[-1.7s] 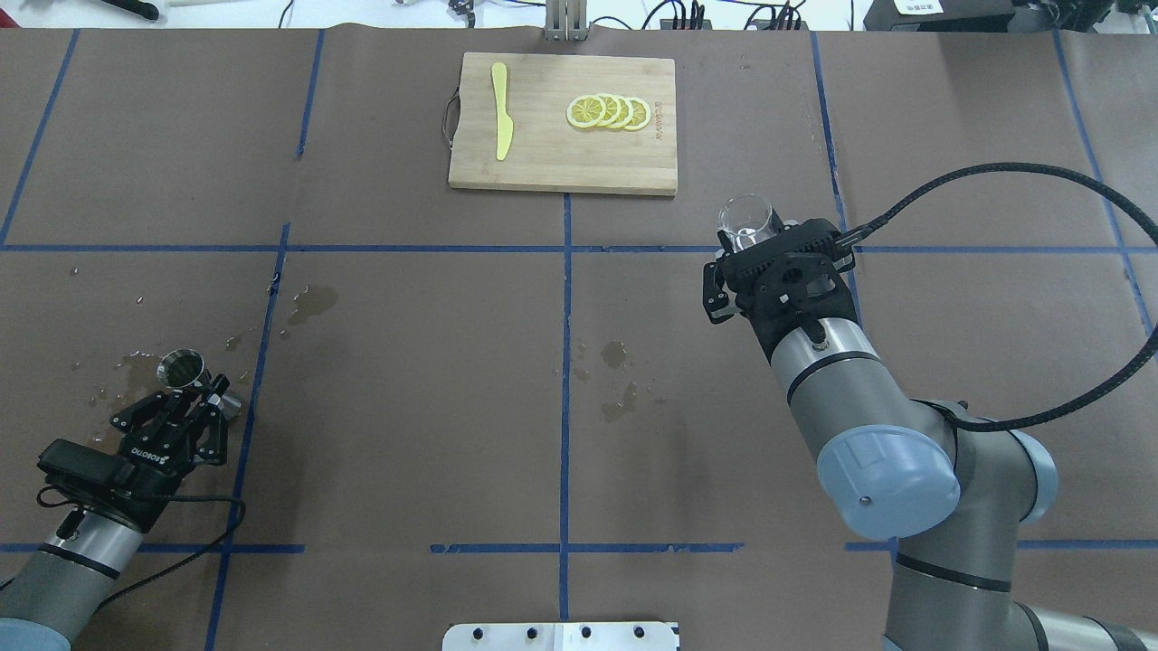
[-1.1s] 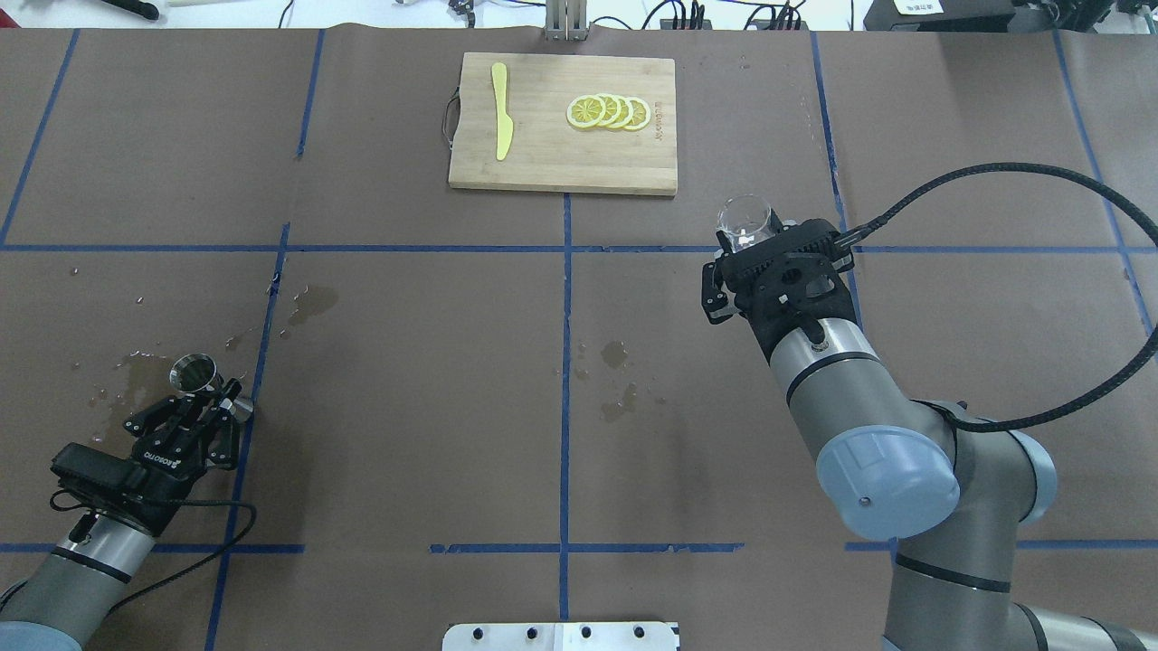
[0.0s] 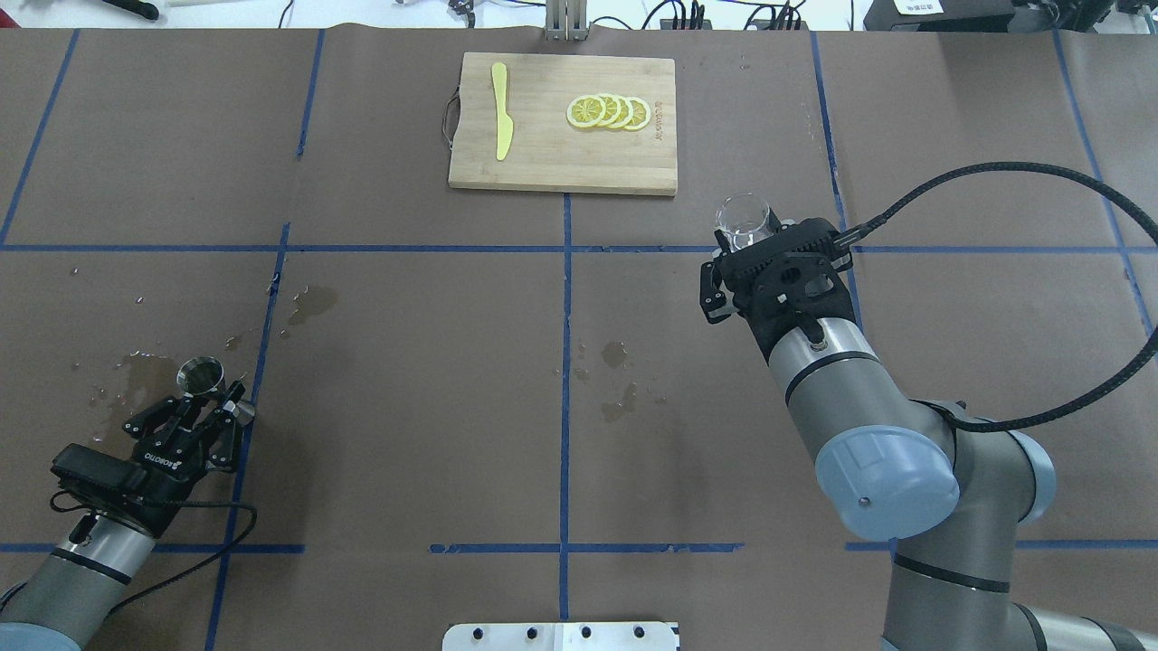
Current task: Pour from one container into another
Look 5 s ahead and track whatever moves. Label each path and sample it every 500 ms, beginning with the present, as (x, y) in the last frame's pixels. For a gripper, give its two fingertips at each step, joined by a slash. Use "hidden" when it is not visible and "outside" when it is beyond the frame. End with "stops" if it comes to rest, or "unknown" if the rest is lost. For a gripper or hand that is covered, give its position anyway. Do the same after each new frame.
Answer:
clear glass cup: (744, 224) (744, 222) (744, 220) (744, 219) (745, 220) (747, 220) (763, 227) (791, 239) (819, 250) (865, 271) (903, 294)
robot's left gripper: (221, 377)/(242, 385) (217, 376)/(245, 386) (206, 372)/(249, 388) (185, 373)/(250, 397) (173, 370)/(239, 394) (162, 366)/(228, 390) (138, 350)/(202, 379) (84, 269)/(149, 301) (1, 209)/(66, 243) outside/(23, 192) outside/(18, 192)
robot's right gripper: (722, 231)/(764, 213) (721, 229)/(765, 211) (721, 228)/(765, 209) (722, 228)/(765, 209) (722, 228)/(765, 209) (723, 228)/(766, 210) (724, 230)/(767, 211) (739, 238)/(782, 223) (793, 254)/(836, 242) (854, 276)/(894, 267) (874, 293)/(914, 286)

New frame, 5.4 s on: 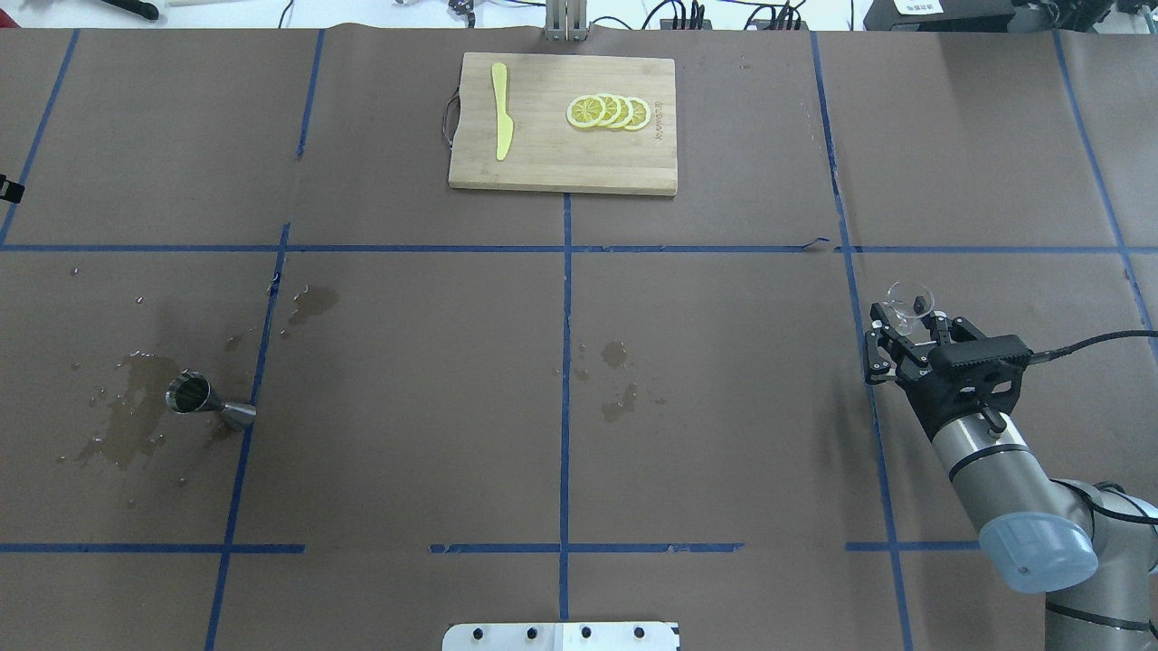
clear glass cup: (905, 307) (901, 344) (898, 360) (899, 367) (896, 373) (900, 382) (911, 390) (916, 396) stops
robot's right gripper: (876, 307)/(914, 301) (873, 341)/(910, 337) (869, 353)/(905, 349) (870, 362)/(906, 357) (869, 368)/(904, 363) (869, 374)/(904, 369) (880, 386)/(923, 379) (870, 396)/(933, 386) (863, 406)/(927, 395) (890, 428)/(953, 413) (927, 451)/(988, 435)

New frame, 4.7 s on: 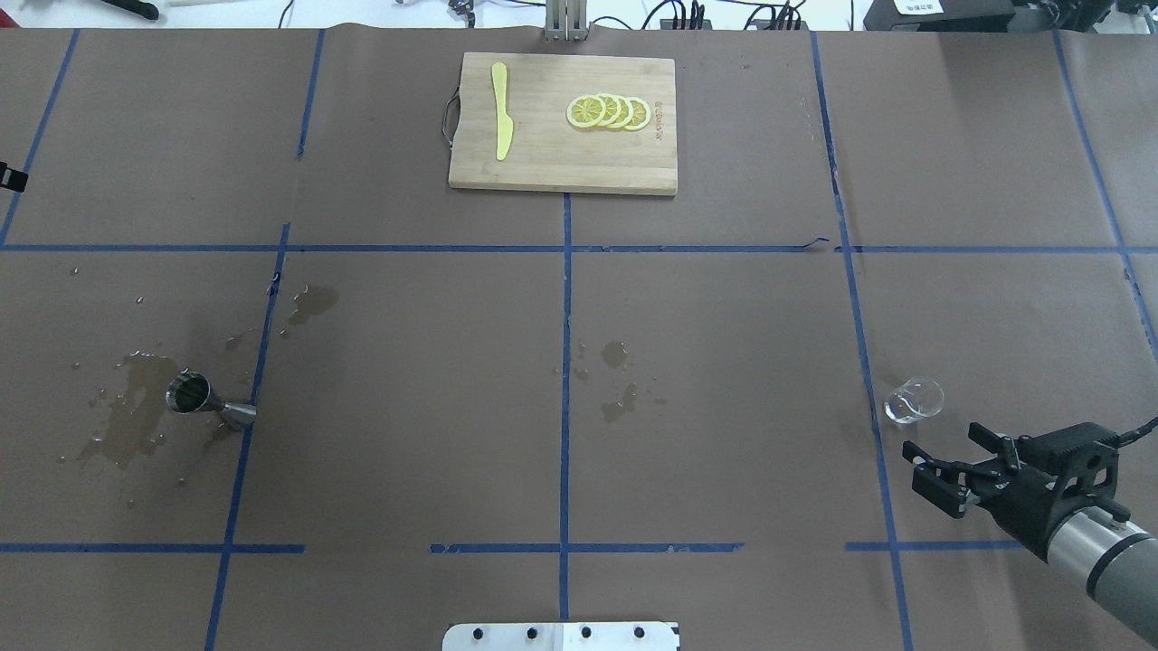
robot's left gripper: outside/(21, 185) outside/(10, 201) outside outside outside outside outside outside outside outside outside
robot's right gripper: (905, 444)/(967, 427) (949, 443)/(1009, 429) (1025, 403)/(1084, 388) (1118, 334)/outside outside outside outside outside outside outside outside

